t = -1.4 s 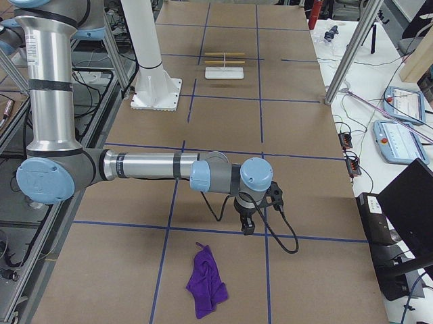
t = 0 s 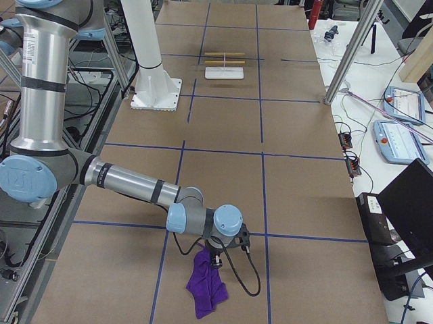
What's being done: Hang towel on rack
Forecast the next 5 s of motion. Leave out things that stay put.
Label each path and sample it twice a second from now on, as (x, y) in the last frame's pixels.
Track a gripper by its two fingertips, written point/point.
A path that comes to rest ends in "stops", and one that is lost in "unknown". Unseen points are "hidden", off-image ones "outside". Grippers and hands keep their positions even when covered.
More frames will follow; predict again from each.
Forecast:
purple towel: (206, 282) (206, 282) (206, 282) (211, 272) (217, 257) (223, 226) (229, 172) (235, 117) (233, 87) (226, 79) (223, 75)
robot's left gripper: outside outside outside outside outside outside outside (252, 13)/(252, 13) (252, 23)/(253, 21) (249, 35)/(253, 33) (240, 44)/(245, 40)
robot's right gripper: (209, 243)/(212, 263) (206, 247)/(208, 265) (204, 249)/(207, 266) (204, 257)/(204, 261) (212, 246)/(212, 247) (229, 200)/(229, 200) (243, 129)/(243, 130) (244, 80)/(244, 80) (232, 63)/(232, 64) (225, 57)/(225, 58) (223, 53)/(223, 53)

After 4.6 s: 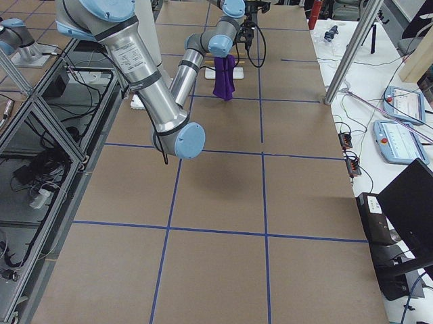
robot's left gripper: (247, 39)/(251, 36) (239, 44)/(244, 39) (233, 50)/(239, 44) (231, 53)/(236, 48) (231, 55)/(234, 51) (232, 53)/(232, 53) (232, 54)/(232, 54) (227, 47)/(227, 47) (228, 33)/(228, 33) (230, 31)/(230, 31) (231, 34)/(232, 33)
robot's right gripper: (224, 56)/(224, 56) (223, 52)/(223, 52) (222, 50)/(222, 50) (221, 48)/(221, 48) (221, 48)/(221, 48) (221, 47)/(221, 47) (223, 46)/(223, 56) (231, 53)/(230, 70) (235, 63)/(233, 81) (238, 71)/(236, 87) (239, 74)/(237, 91)

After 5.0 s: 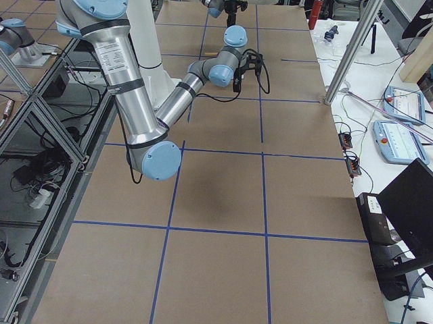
robot's left gripper: (231, 34)/(232, 33) (233, 30)/(236, 27) (240, 20)/(238, 20) (252, 1)/(247, 8) outside outside outside stops
robot's right gripper: (240, 75)/(238, 91) (247, 94)/(244, 111) (251, 133)/(252, 150) (253, 163)/(258, 182) (252, 175)/(257, 195) (252, 176)/(257, 196) (246, 182)/(250, 202) (242, 186)/(246, 206) (243, 185)/(246, 206) (242, 184)/(244, 205) (240, 183)/(242, 204)

